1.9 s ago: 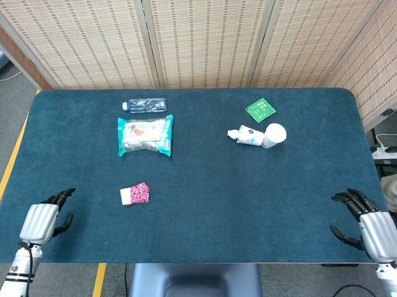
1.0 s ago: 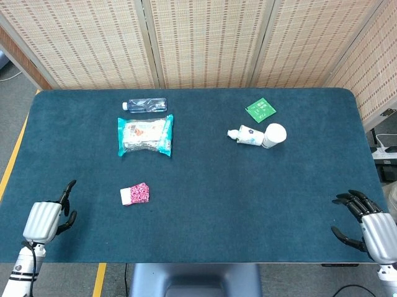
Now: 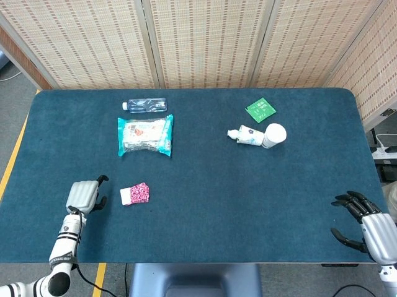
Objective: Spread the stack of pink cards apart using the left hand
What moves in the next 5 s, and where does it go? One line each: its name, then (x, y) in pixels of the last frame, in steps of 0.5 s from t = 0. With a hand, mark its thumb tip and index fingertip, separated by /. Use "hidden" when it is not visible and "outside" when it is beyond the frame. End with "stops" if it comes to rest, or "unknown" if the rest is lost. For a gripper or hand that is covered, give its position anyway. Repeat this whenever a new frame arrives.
pink patterned card: (135, 193) (135, 193) (135, 193) (135, 193) (135, 193) (135, 193) (136, 193) (135, 192) (124, 191) (97, 193) (92, 193)
left robot hand: (105, 197)/(108, 179) (116, 201)/(115, 181) (126, 203)/(123, 186) (132, 203)/(130, 185) (134, 202)/(132, 185) (131, 200)/(131, 186) (130, 198)/(131, 187) (130, 197)/(130, 186) (118, 197)/(118, 183) (91, 199)/(92, 185) (87, 200)/(88, 185)

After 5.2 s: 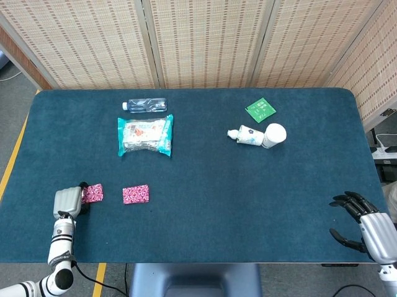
pink patterned card: (136, 194) (136, 194) (136, 194) (136, 194) (136, 194) (136, 194) (137, 195) (136, 196) (122, 201) (102, 210) (99, 216)
left robot hand: (85, 200)/(86, 186) (100, 202)/(101, 178) (122, 204)/(122, 177) (134, 205)/(135, 182) (134, 202)/(135, 183) (132, 200)/(133, 185) (132, 200)/(133, 186) (132, 200)/(132, 186) (118, 207)/(119, 192) (96, 218)/(97, 201) (93, 222)/(94, 207)

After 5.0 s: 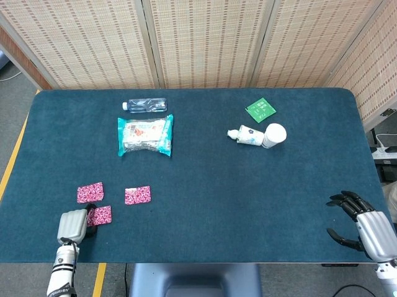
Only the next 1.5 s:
left robot hand: (93, 222)/(94, 207) (94, 225)/(95, 208) (93, 224)/(93, 203) (91, 211)/(91, 191)

